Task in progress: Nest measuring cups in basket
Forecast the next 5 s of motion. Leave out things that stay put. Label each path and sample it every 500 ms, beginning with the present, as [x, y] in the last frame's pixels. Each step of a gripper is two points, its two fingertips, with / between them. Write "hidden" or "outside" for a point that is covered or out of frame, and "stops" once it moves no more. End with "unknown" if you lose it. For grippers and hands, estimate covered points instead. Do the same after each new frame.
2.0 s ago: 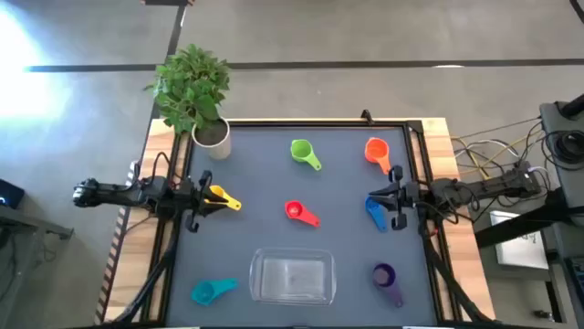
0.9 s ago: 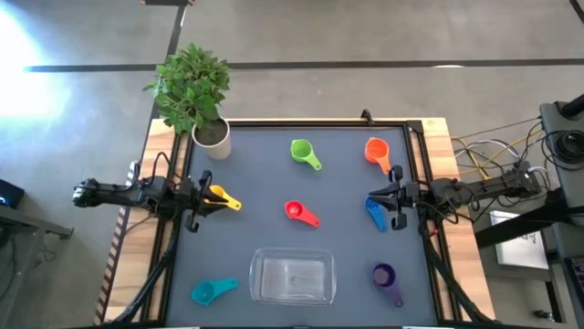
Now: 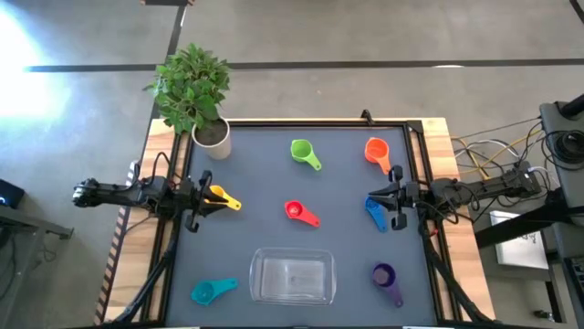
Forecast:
green measuring cup: [305, 154] [305, 154] [305, 154] [305, 154] [305, 154] [305, 154] [305, 154] [305, 154] [305, 154] [302, 153] [328, 147]
robot's right gripper: [365, 200]/[365, 198] [367, 195]/[367, 193] [364, 181]/[364, 180] [364, 210]/[364, 208] [361, 219]/[361, 216] [336, 192]/[337, 180] [318, 163]/[324, 153] [309, 167]/[317, 153] [309, 164]/[316, 154] [311, 161]/[314, 156] [338, 156]/[343, 150]

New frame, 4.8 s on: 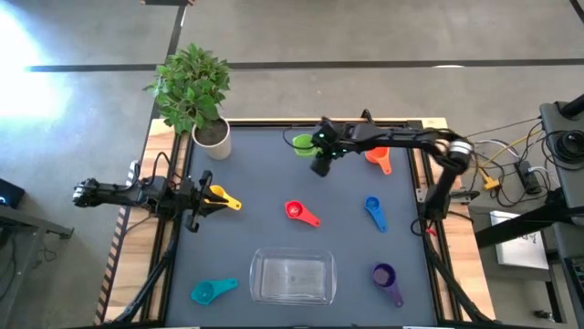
green measuring cup: [308, 147] [357, 146] [380, 145] [381, 149] stops
purple measuring cup: [387, 281] [387, 281] [387, 281] [387, 281] [387, 281] [387, 281] [387, 281] [387, 281] [387, 281] [386, 271] [382, 227]
robot's right gripper: [319, 157]/[322, 152] [370, 157]/[375, 153] [387, 158]/[393, 156] [382, 159]/[389, 156] [377, 157]/[390, 151] [372, 180]/[381, 170] [373, 225]/[375, 209] [389, 261]/[389, 243] [386, 270]/[388, 254] [389, 264]/[389, 262] [380, 203]/[380, 203]

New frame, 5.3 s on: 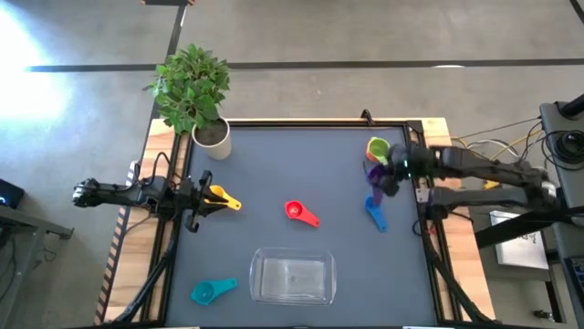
purple measuring cup: [378, 182] [378, 159] [380, 152] [382, 152] [380, 152] [380, 152] [380, 152] [380, 152] [380, 152] [380, 152] hidden
robot's right gripper: [384, 168]/[384, 168] [387, 146]/[387, 146] [385, 133]/[385, 133] [386, 136]/[386, 136] [382, 135]/[386, 130] [378, 144]/[382, 139] [372, 161]/[376, 156] [367, 174]/[370, 170] [379, 170]/[383, 166] [372, 161]/[376, 157] [362, 171]/[365, 167]

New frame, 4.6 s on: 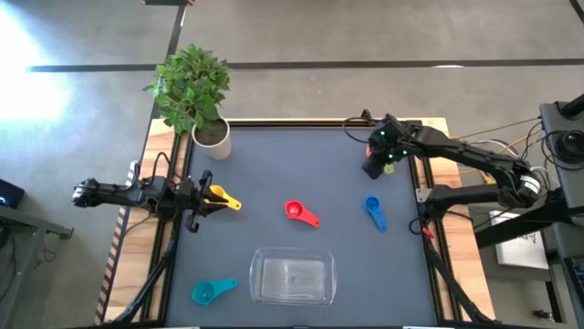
green measuring cup: [381, 153] [381, 153] [381, 152] [383, 150] [383, 149] [383, 149] [383, 149] [379, 149] [371, 150] [362, 155] [361, 158]
orange measuring cup: [378, 154] [378, 154] [378, 153] [379, 151] [380, 151] [380, 151] [379, 151] [376, 150] [366, 152] [357, 158] [356, 161]
purple measuring cup: [380, 152] hidden hidden hidden [382, 149] [382, 149] [382, 149] [380, 147] [372, 148] [364, 151] hidden
robot's right gripper: [367, 162]/[370, 159] [362, 173]/[365, 169] [372, 173]/[375, 169] [379, 166]/[383, 162] [379, 166]/[385, 159] [382, 168]/[397, 156] [377, 168]/[393, 158] [381, 164]/[387, 160] [380, 162]/[385, 159] [370, 161]/[371, 160] [370, 164]/[374, 160]

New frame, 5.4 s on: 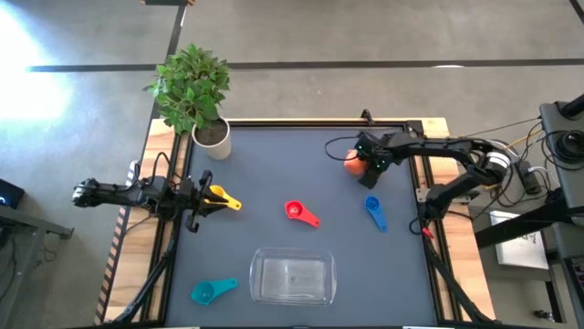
purple measuring cup: hidden hidden [360, 154] [358, 155] [351, 159] stops
robot's right gripper: [370, 170]/[373, 167] [373, 155]/[373, 155] [370, 153]/[371, 152] [366, 162]/[370, 153] [364, 164]/[367, 153] [358, 157]/[362, 146] [356, 147]/[359, 138] [361, 152]/[364, 144] [363, 154]/[364, 144] [360, 165]/[360, 151] [360, 162]/[361, 148]

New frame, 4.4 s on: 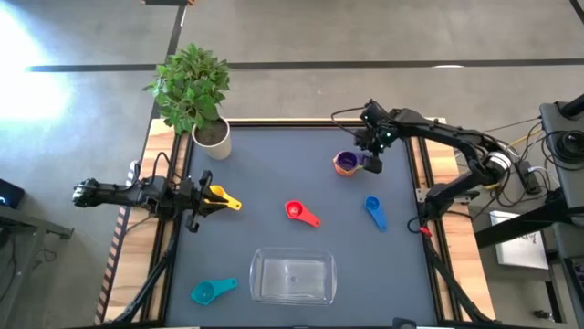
robot's right gripper: [360, 164]/[361, 151] [361, 164]/[361, 150] [360, 162]/[361, 148] [360, 164]/[361, 152] [358, 164]/[360, 150] [365, 146]/[371, 135] [362, 159]/[366, 147] [362, 157]/[366, 145] [359, 166]/[363, 154] [355, 176]/[354, 164] [350, 177]/[350, 164]

